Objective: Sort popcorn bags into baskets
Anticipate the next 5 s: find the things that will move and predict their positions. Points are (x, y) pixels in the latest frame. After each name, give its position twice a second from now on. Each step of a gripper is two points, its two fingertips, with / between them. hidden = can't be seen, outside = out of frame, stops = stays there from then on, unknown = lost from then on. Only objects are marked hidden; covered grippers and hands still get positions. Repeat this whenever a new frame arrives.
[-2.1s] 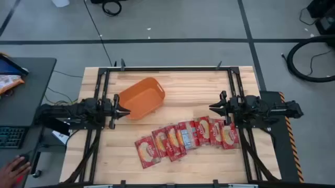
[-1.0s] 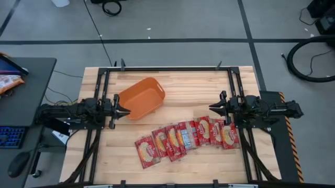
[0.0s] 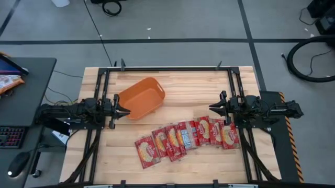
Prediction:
red popcorn bag: (173, 143) (173, 143) (173, 143) (173, 143) (173, 143) (173, 143) (173, 143) (173, 143) (172, 143) (167, 140) (161, 127)
robot's left gripper: (131, 111)/(131, 113) (131, 111)/(131, 113) (131, 110)/(131, 111) (133, 106)/(133, 108) (148, 122)/(147, 124) (159, 129)/(158, 135) (165, 137)/(162, 142) (166, 139)/(163, 143) (166, 137)/(164, 140) (160, 136)/(160, 137) (149, 121)/(149, 122)

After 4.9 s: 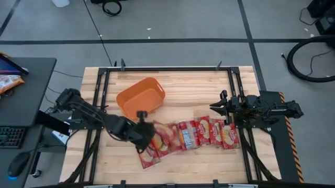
red popcorn bag: (163, 133) (155, 105) (148, 110) (142, 100) (141, 99) (140, 102) stops
red popcorn bag: (175, 138) (174, 138) (174, 138) (174, 138) (174, 138) (174, 138) (174, 138) (174, 138) (172, 138) (169, 137) (168, 133)
robot's left gripper: (151, 126)/(151, 127) (143, 110)/(144, 111) (135, 114)/(136, 115) (132, 106)/(133, 107) (132, 101)/(133, 102) (142, 103)/(147, 107) (159, 133)/(160, 139) (168, 134)/(167, 140) (170, 133)/(167, 137) (171, 135)/(170, 137) (168, 134)/(167, 134)

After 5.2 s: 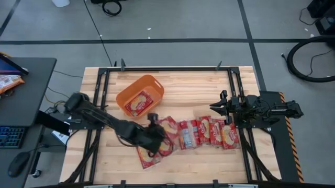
red popcorn bag: (167, 130) (141, 101) stops
red popcorn bag: (148, 152) (148, 152) (148, 152) (148, 152) (148, 152) (148, 152) (148, 152) (148, 152) (147, 149) (149, 142) (156, 123)
robot's left gripper: (163, 127)/(163, 127) (133, 107)/(133, 107) (134, 100)/(134, 100) (135, 97)/(137, 99) (158, 112)/(159, 116) (156, 139)/(156, 145) (142, 157)/(139, 162) (143, 152)/(139, 156) (142, 152)/(142, 153) (140, 144)/(140, 144) (151, 121)/(151, 121)

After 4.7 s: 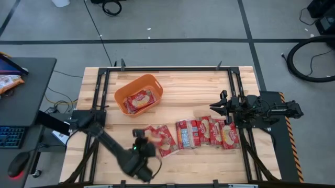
red popcorn bag: (151, 138) (159, 113) (154, 99) (145, 99) (139, 99) stops
red popcorn bag: (164, 140) (164, 140) (164, 140) (164, 140) (164, 140) (164, 140) (164, 140) (164, 140) (164, 140) (165, 138) (166, 132)
robot's left gripper: (148, 136)/(148, 137) (152, 114)/(152, 114) (147, 103)/(147, 103) (133, 102)/(133, 102) (131, 98)/(133, 100) (158, 115)/(158, 120) (161, 133)/(159, 140) (160, 137)/(155, 142) (159, 136)/(155, 141) (159, 136)/(157, 138) (159, 132)/(159, 132)

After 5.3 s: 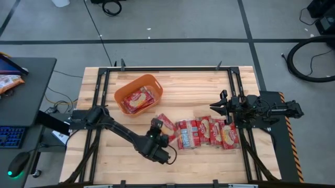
red popcorn bag: (167, 128) (163, 113) (145, 101) (139, 97) stops
robot's left gripper: (158, 126)/(158, 126) (153, 112)/(153, 113) (130, 102)/(130, 103) (127, 97)/(127, 98) (143, 104)/(145, 107) (167, 122)/(167, 126) (168, 130)/(169, 134) (180, 134)/(179, 138) (183, 131)/(181, 134) (184, 134)/(181, 135) (188, 134)/(186, 136)

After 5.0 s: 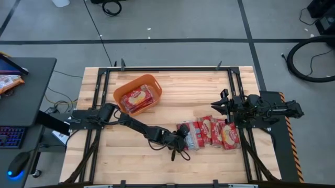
red popcorn bag with blue label: (188, 136) (188, 130) (177, 117) (154, 101) (141, 97) (138, 97) (137, 96) stops
robot's left gripper: (187, 134)/(186, 136) (190, 130)/(190, 130) (172, 109)/(172, 109) (144, 97)/(144, 97) (134, 100)/(134, 100) (137, 91)/(137, 91) (133, 83)/(136, 87) (169, 100)/(170, 105) (176, 116)/(177, 121) (176, 129)/(177, 134) (183, 135)/(183, 140)

